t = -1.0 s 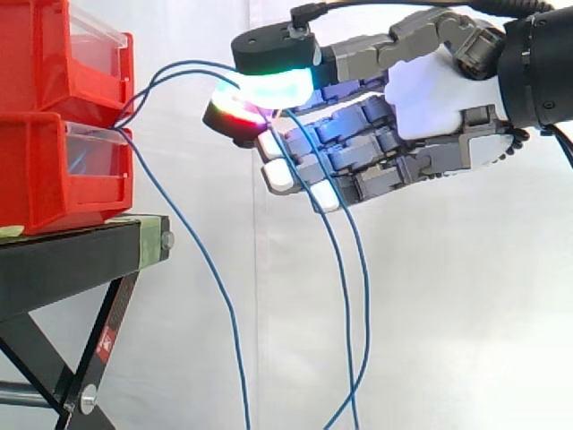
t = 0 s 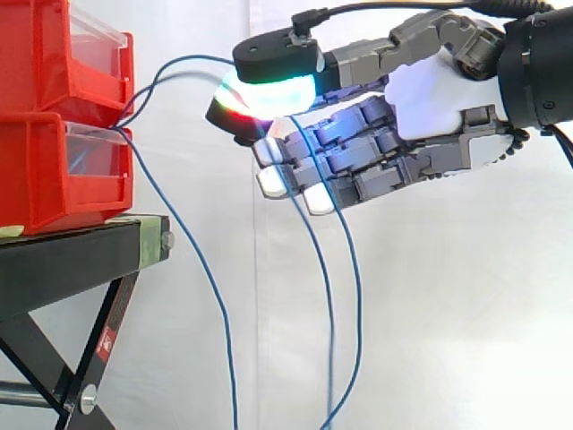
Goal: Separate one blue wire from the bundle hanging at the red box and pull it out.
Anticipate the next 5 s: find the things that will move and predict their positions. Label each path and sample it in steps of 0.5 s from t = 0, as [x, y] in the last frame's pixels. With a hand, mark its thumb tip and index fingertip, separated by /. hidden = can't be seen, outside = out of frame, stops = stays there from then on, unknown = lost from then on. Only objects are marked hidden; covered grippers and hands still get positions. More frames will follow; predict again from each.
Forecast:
blue wire: [321, 172] [332, 169] [338, 166] [342, 166] [341, 166] [341, 166] [339, 166] [338, 166] [338, 167] [337, 167] [344, 165]
blue wire with yellow tie: [289, 191] [231, 230] [202, 249] [196, 251] [194, 251] [193, 252] [189, 253] [185, 254] [181, 255] stops
blue wire: [207, 268] [201, 268] [199, 268] [196, 269] stops
five-fingered robot hand: [246, 98]/[227, 91] [244, 79]/[229, 86] [244, 62]/[232, 82] [244, 47]/[233, 80] [244, 47]/[233, 79] [244, 46]/[234, 79] [243, 41]/[234, 79] [242, 40]/[234, 79] [241, 45]/[234, 80] [241, 50]/[234, 80] [241, 53]/[234, 80]

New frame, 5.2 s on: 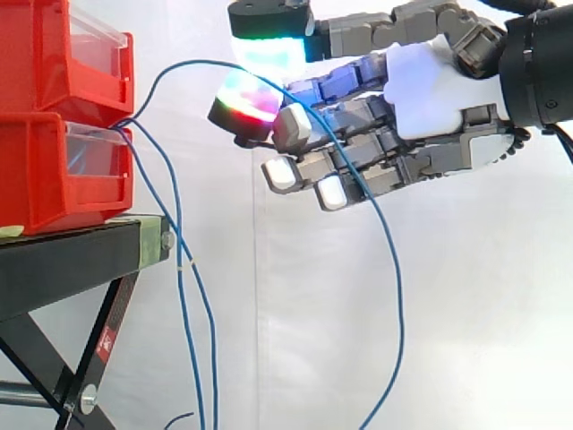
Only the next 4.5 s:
blue wire: [349, 164] [338, 163] [336, 164] [335, 175] [337, 193] [337, 202] [336, 224] [327, 230] stops
blue wire with yellow tie: [179, 256] [169, 260] [172, 260] [170, 260] [173, 259] [177, 257] [88, 257] [61, 254] [69, 254] [68, 254]
blue wire: [194, 269] [192, 269] [193, 269] [193, 269] [196, 268] [201, 268] [180, 269] [176, 271] stops
five-fingered robot hand: [241, 54]/[235, 80] [241, 50]/[232, 76] [241, 52]/[232, 77] [245, 75]/[239, 97] [263, 122]/[258, 137] [289, 163]/[285, 175] [317, 207]/[311, 219] [315, 222]/[309, 232] stops

